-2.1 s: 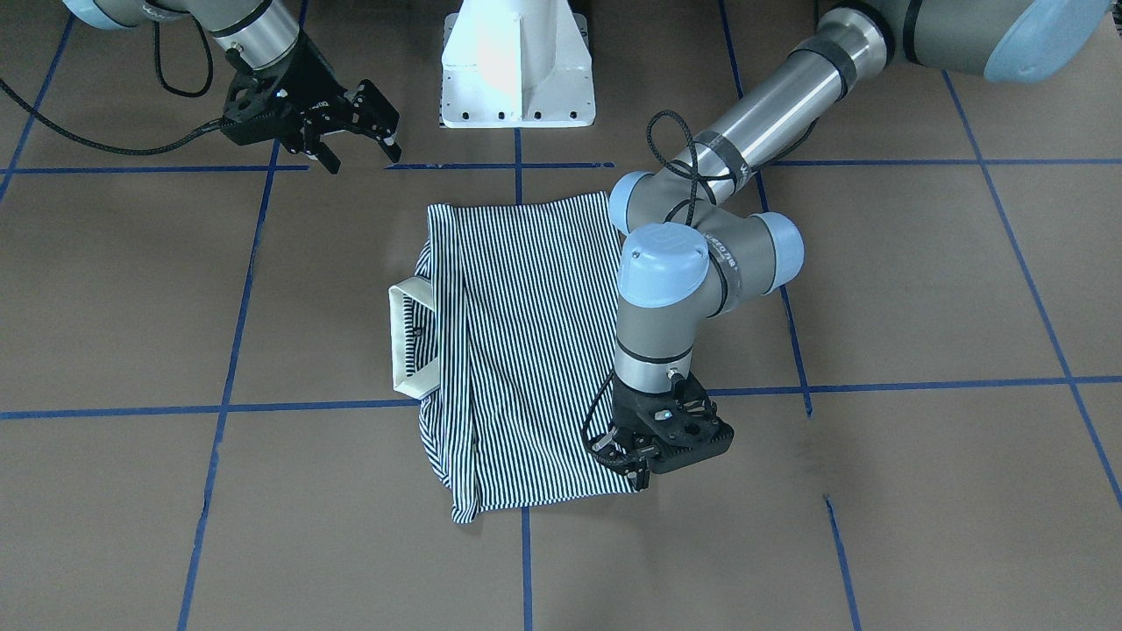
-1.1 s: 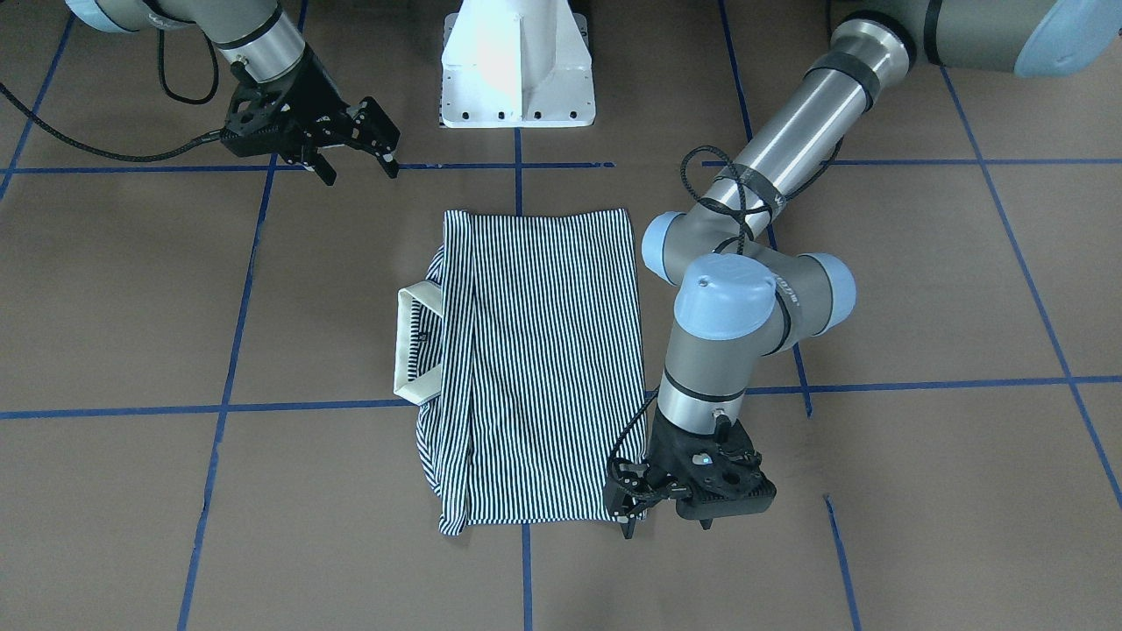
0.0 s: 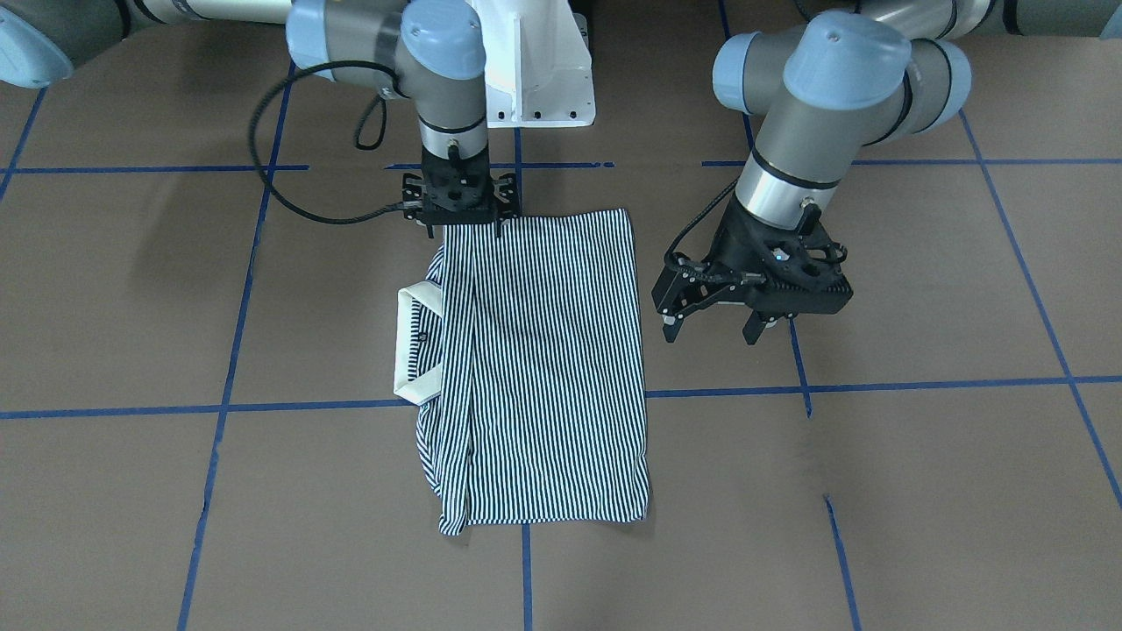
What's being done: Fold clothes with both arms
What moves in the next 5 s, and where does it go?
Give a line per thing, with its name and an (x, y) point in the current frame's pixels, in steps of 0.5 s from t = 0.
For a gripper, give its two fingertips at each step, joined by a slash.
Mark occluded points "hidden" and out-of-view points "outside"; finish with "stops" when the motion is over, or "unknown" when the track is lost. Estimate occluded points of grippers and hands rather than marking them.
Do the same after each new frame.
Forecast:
robot's left gripper: (747, 331)/(673, 328) (751, 316)/(677, 312) (749, 316)/(675, 312) (743, 314)/(670, 310) (740, 314)/(667, 310) (737, 313)/(664, 309) (730, 316)/(659, 311) stops
robot's right gripper: (506, 238)/(445, 239) (510, 240)/(452, 244) (489, 242)/(432, 246) (479, 236)/(424, 240) (479, 234)/(424, 238) (464, 237)/(408, 241) (449, 235)/(392, 239) (463, 233)/(406, 238) stops

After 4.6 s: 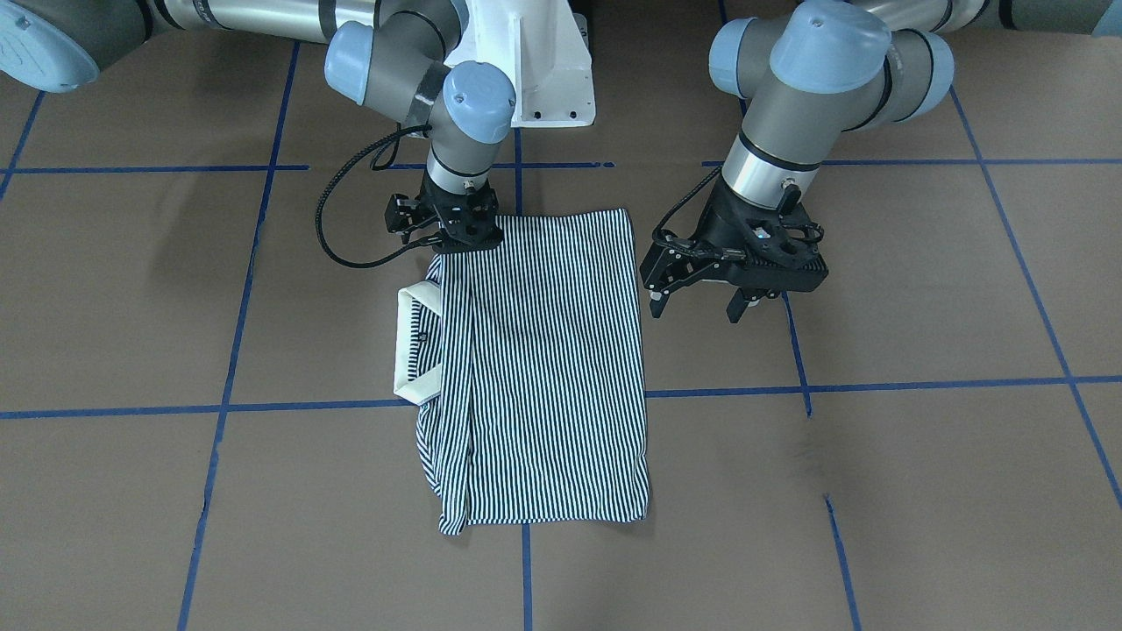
robot's right gripper: (462, 233)/(406, 238) (459, 233)/(403, 238) (431, 239)/(374, 243) (393, 230)/(332, 236) (453, 251)/(393, 260) (459, 249)/(403, 258) (448, 251)/(392, 259) (422, 262)/(364, 269) (366, 263)/(303, 271) (429, 305)/(365, 317) (465, 341)/(403, 354)

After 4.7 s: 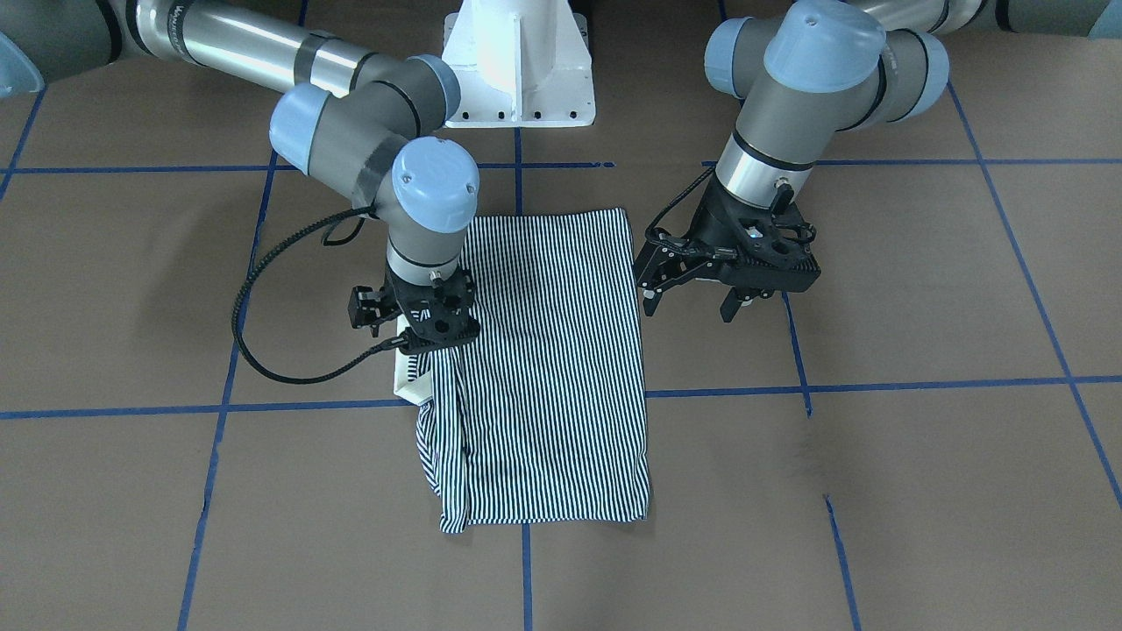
robot's left gripper: (721, 319)/(649, 312) (722, 319)/(650, 312) (720, 318)/(649, 311) (719, 319)/(648, 312) (719, 319)/(648, 313) (718, 318)/(646, 311) (723, 309)/(654, 305) (665, 249)/(612, 265) (630, 209)/(588, 236) (633, 209)/(593, 238) (636, 212)/(596, 241)
robot's right gripper: (453, 333)/(390, 346) (463, 340)/(402, 353) (457, 334)/(396, 345) (449, 332)/(388, 343) (400, 333)/(336, 343) (356, 311)/(286, 322) (421, 304)/(349, 320) (420, 249)/(346, 261) (429, 246)/(357, 253) stops

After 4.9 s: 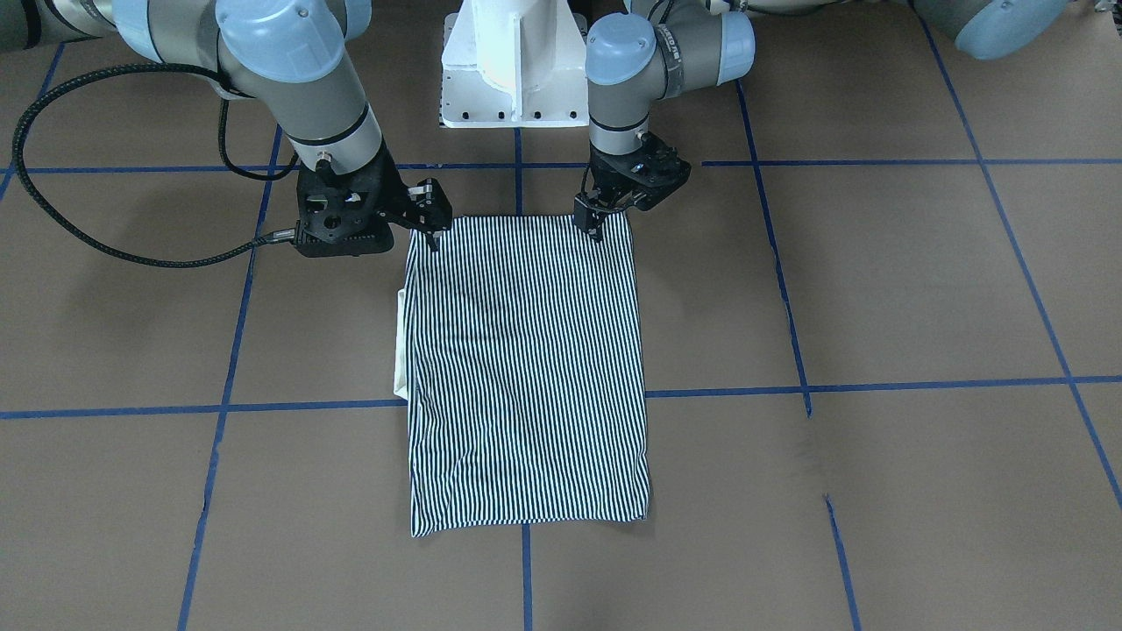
robot's left gripper: (635, 211)/(595, 240) (636, 216)/(598, 244) (628, 226)/(607, 243) (623, 229)/(608, 240) (626, 229)/(610, 240) (623, 229)/(610, 239) (618, 228)/(618, 228) stops
robot's right gripper: (433, 245)/(361, 250) (433, 244)/(362, 250) (433, 243)/(362, 249) (431, 243)/(360, 249) (431, 243)/(359, 249) (430, 243)/(358, 249) (429, 244)/(358, 249) (433, 242)/(362, 244) (459, 230)/(397, 217) (481, 240)/(435, 210) (506, 279)/(469, 243)

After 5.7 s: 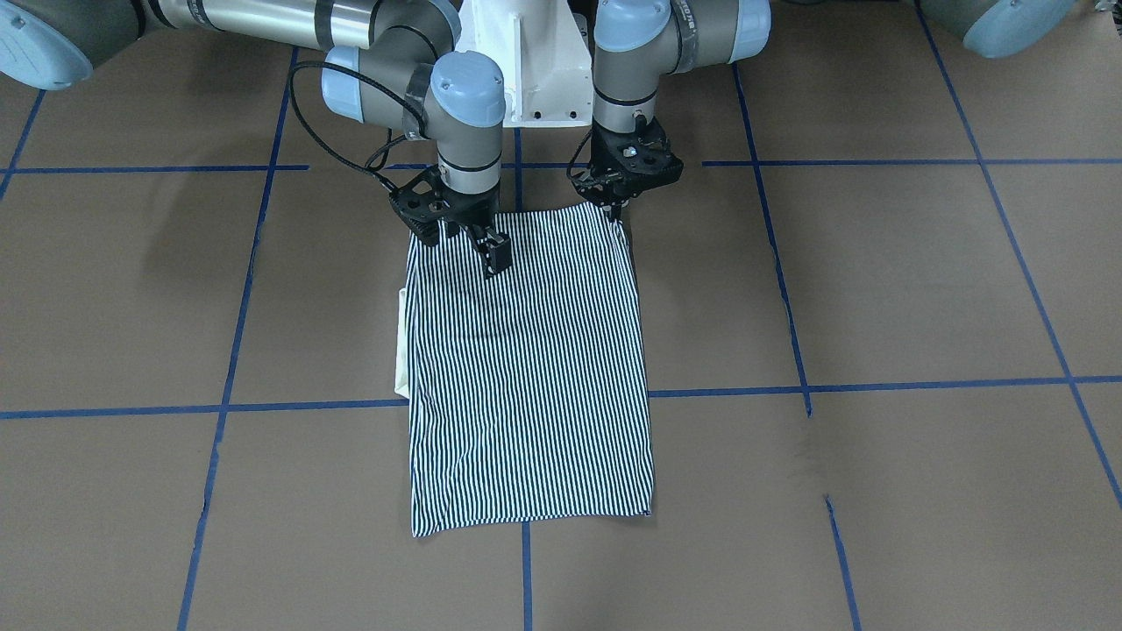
striped shirt with white collar: (526, 368) (526, 368) (526, 368) (526, 368) (526, 368) (526, 368) (526, 368) (527, 360) (530, 335) (533, 314) (535, 337)
robot's left gripper: (612, 221)/(611, 221) (612, 221)/(611, 221) (612, 221)/(611, 222) (612, 222)/(611, 222) (612, 222)/(611, 223) (611, 222)/(611, 222) (611, 222)/(610, 222) (605, 212)/(605, 212) (598, 163)/(598, 163) (597, 169)/(596, 169) (613, 211)/(613, 211)
robot's right gripper: (489, 273)/(454, 235) (483, 251)/(447, 215) (483, 248)/(448, 213) (482, 250)/(449, 217) (476, 251)/(455, 230) (479, 249)/(461, 231) (476, 240)/(474, 238) (478, 228)/(476, 226) (475, 187)/(473, 186) (466, 204)/(464, 202) (474, 254)/(471, 253)

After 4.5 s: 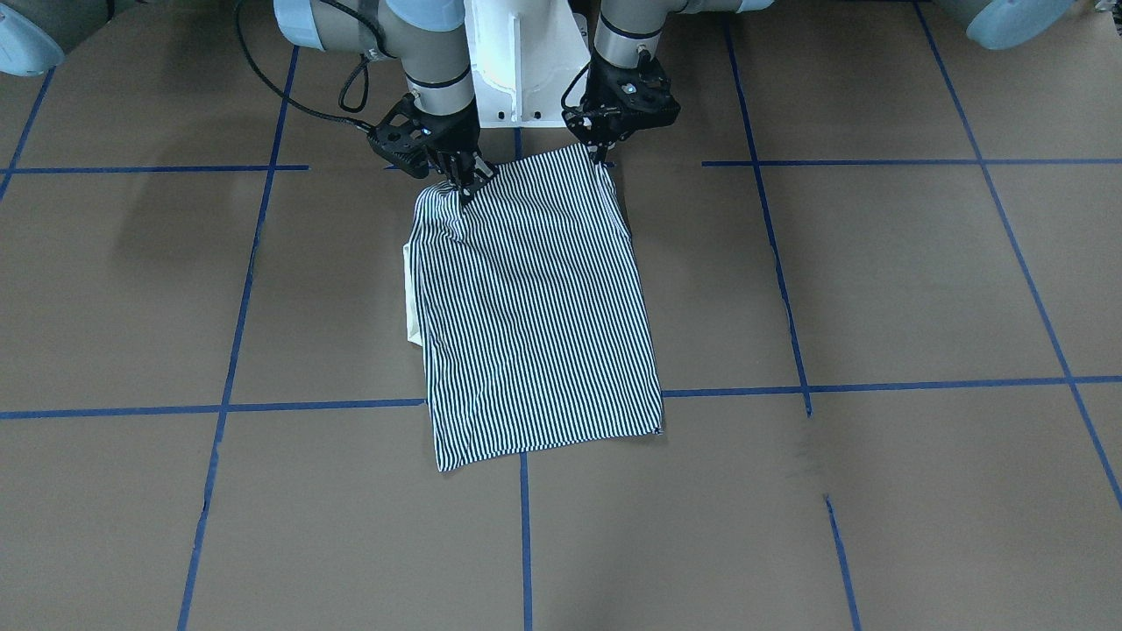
striped shirt with white collar: (533, 312) (535, 335) (537, 359) (538, 377) stops
robot's left gripper: (596, 165)/(595, 165) (613, 209)/(612, 209) (633, 269)/(633, 269) (706, 399)/(688, 406) (743, 395)/(685, 414) (839, 373)/(773, 380) (1089, 350)/(1005, 341) outside outside outside outside
robot's right gripper: (467, 200)/(465, 198) (472, 249)/(469, 248) (486, 318)/(483, 316) (484, 442)/(468, 433) (468, 495)/(411, 463) (332, 514)/(255, 496) outside outside outside outside outside

